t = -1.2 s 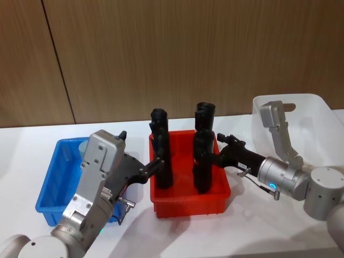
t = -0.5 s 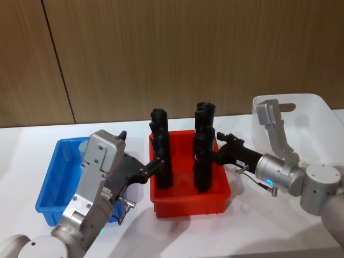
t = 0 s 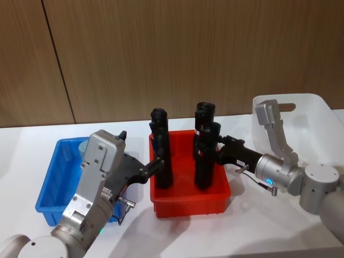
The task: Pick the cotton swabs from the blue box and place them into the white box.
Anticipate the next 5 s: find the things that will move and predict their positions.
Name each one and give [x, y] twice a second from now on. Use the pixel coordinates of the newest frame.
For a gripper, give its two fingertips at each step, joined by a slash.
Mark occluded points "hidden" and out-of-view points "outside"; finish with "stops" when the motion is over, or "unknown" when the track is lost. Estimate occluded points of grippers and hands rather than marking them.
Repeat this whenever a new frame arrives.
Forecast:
black garbage bag roll: [206, 155] [207, 152] [208, 139] [221, 115] [253, 94] [286, 73] [301, 100] [317, 126] [325, 148] [323, 156] [322, 155]
robot's right gripper: [200, 145]/[215, 136] [202, 142]/[213, 136] [205, 127]/[214, 121] [216, 101]/[227, 95] [246, 76]/[258, 70] [283, 62]/[297, 56] [307, 72]/[322, 67] [308, 84]/[335, 74] [308, 86]/[340, 75] stops

